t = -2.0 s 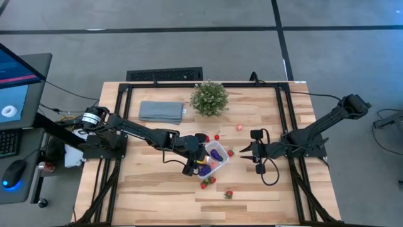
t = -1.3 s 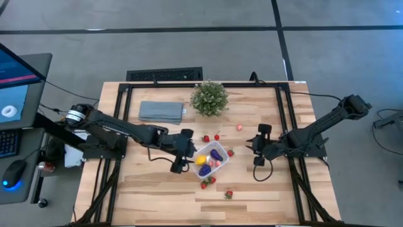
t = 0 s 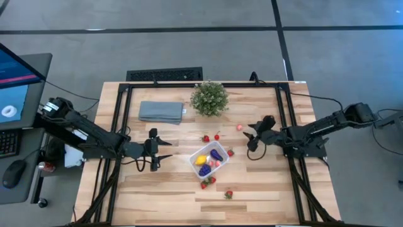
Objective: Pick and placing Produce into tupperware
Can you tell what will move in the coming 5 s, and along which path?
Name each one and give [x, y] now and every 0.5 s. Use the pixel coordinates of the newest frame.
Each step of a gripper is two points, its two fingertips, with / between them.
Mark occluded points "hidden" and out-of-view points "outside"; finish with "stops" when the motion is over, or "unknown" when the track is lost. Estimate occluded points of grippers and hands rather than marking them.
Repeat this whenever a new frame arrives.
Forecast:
robot's right gripper: [243, 132]/[248, 125] [241, 128]/[246, 121] [241, 127]/[245, 120] [239, 130]/[243, 123] [236, 129]/[241, 122] [233, 129]/[238, 122] [234, 129]/[238, 123] [234, 129]/[237, 125] [234, 129]/[237, 125] [233, 131]/[235, 126] [231, 135]/[233, 129]

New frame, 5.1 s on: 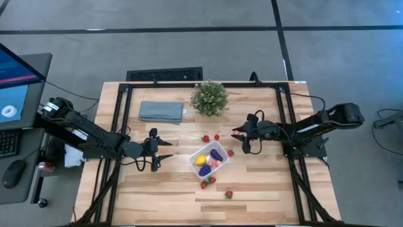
small pink peach: [236, 132] [230, 138] [225, 144] [220, 149] [215, 153] [210, 157] stops
robot's right gripper: [231, 136]/[232, 130] [225, 142]/[225, 135] [220, 149]/[220, 142] [209, 157]/[208, 151] [209, 160]/[207, 151] [214, 155]/[213, 145] [228, 142]/[228, 133] [226, 135]/[227, 127] [221, 140]/[220, 133] [217, 141]/[216, 134] [215, 141]/[214, 134]

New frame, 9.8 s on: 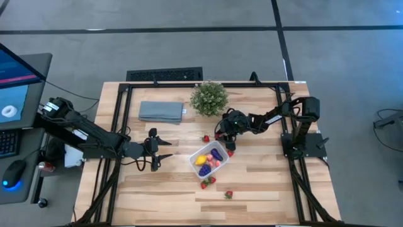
red cherry: [217, 136] [217, 136] [217, 136] [217, 136] [217, 136] [218, 136] [221, 135] [222, 139] [223, 145] [225, 151] [221, 154]
robot's right gripper: [216, 139]/[215, 134] [216, 139]/[215, 134] [216, 139]/[215, 134] [216, 139]/[215, 134] [216, 140]/[215, 135] [216, 140]/[216, 135] [219, 139]/[219, 134] [222, 135]/[222, 130] [225, 142]/[223, 136] [225, 155]/[222, 149] [223, 158]/[220, 151]

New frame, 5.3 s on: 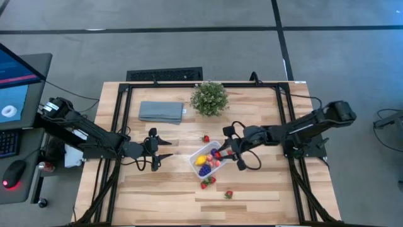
robot's left gripper: [172, 144]/[173, 154] [172, 144]/[173, 154] [172, 144]/[173, 154] [172, 135]/[175, 144] [173, 130]/[175, 139] stops
robot's right gripper: [217, 159]/[215, 152] [212, 159]/[211, 153] [212, 160]/[210, 152] [219, 159]/[215, 150] [233, 146]/[231, 139] [241, 144]/[241, 138] [238, 148]/[238, 139] [233, 153]/[233, 144] [230, 155]/[229, 146] [227, 158]/[226, 149] [227, 158]/[227, 149]

